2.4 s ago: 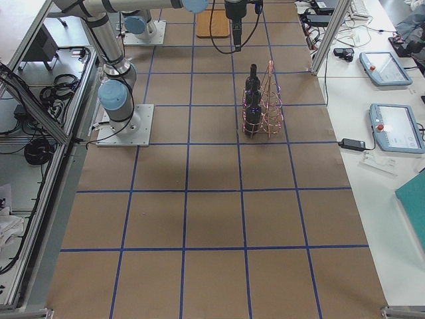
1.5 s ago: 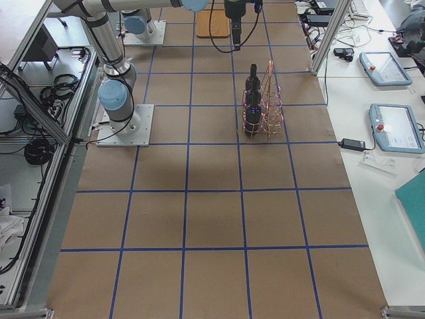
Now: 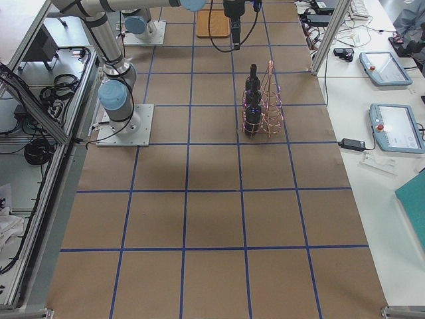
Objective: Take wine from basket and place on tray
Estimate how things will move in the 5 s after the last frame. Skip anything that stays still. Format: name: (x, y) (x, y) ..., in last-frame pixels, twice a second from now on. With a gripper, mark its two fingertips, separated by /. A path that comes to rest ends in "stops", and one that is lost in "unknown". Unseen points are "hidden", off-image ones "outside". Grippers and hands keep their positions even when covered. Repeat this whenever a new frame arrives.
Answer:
dark wine bottle: (253, 104) (253, 104) (253, 104) (253, 103) (254, 98) (254, 93) (246, 82) (234, 69) (224, 56) (225, 45) (224, 48)
robot's right gripper: (239, 40)/(239, 53) (253, 58)/(254, 72) (259, 73)/(261, 86) (258, 78)/(259, 90) (255, 83)/(256, 90) (256, 79)/(256, 84) (248, 52)/(248, 57) (225, 48)/(224, 53) (224, 35)/(222, 39) (225, 27)/(222, 30) (223, 29)/(220, 32)

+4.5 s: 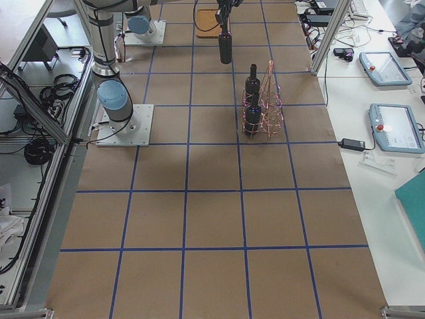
robot's left gripper: outside outside outside outside outside (227, 5)/(224, 14) (228, 21)/(224, 30) (229, 28)/(224, 36) (230, 32)/(226, 39) stops
robot's right gripper: (225, 27)/(222, 30) (223, 29)/(221, 32) (225, 26)/(219, 34) (233, 23)/(229, 35) (234, 36)/(235, 49) (238, 37)/(240, 50) (238, 34)/(239, 46) stops

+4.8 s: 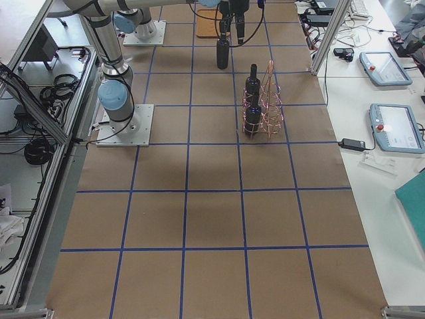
dark wine bottle: (222, 51) (222, 51) (222, 51) (222, 51) (222, 51) (224, 46) (227, 39) (230, 24) (230, 12) (225, 11) (220, 10)
robot's left gripper: (229, 34)/(225, 40) (229, 34)/(225, 40) (227, 36)/(226, 39) (227, 36)/(225, 39) (226, 34)/(222, 40) (225, 35)/(223, 39) (228, 28)/(226, 31) (236, 3)/(234, 6) outside outside outside

